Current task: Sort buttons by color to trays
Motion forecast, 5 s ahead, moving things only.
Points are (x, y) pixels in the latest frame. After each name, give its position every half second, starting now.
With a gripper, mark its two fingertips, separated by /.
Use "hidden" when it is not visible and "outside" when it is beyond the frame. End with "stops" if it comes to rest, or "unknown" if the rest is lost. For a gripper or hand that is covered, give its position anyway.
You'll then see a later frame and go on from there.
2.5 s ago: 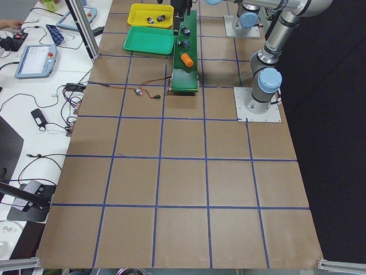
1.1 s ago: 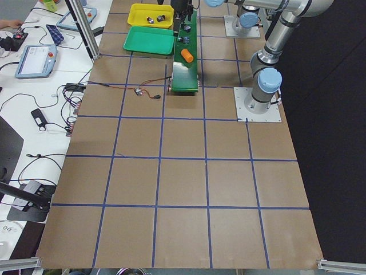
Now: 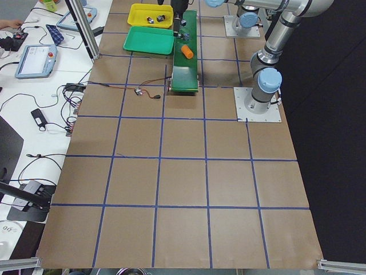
orange cylinder: (187, 52) (187, 50) (187, 49) (187, 47) (187, 45) (187, 43) (187, 42) (187, 40) (187, 39) stops
dark push button: (182, 22) (174, 26) (167, 29) (159, 33) stops
dark push button: (184, 36) (184, 35) (184, 33) (184, 32) (184, 30) (184, 29) (183, 26) (178, 21) (173, 16) (164, 20) (149, 32)
robot's right gripper: (178, 24)/(181, 22) (160, 19)/(163, 17) (157, 19)/(163, 15) (163, 20)/(170, 15) (176, 23)/(183, 17) (181, 29)/(186, 22) (181, 31)/(185, 23) (183, 29)/(185, 24) (179, 26)/(181, 23) (163, 20)/(165, 18) (152, 21)/(154, 18)

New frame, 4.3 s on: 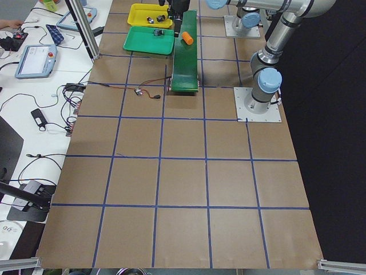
orange cylinder: (188, 38) (188, 36) (188, 35) (188, 33) (188, 32) (188, 30) (188, 29) (188, 27) (188, 26) (188, 24) (188, 22)
dark push button: (171, 14) (156, 27) (146, 35) (144, 37) stops
robot's right gripper: (172, 22)/(173, 20) (155, 20)/(156, 19) (152, 19)/(156, 15) (161, 3)/outside outside outside outside outside stops

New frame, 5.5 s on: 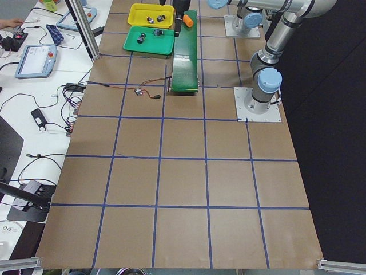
orange cylinder: (188, 21) (188, 19) (188, 18) (188, 17) (188, 16) (188, 15) (188, 13) (189, 12) (189, 10) stops

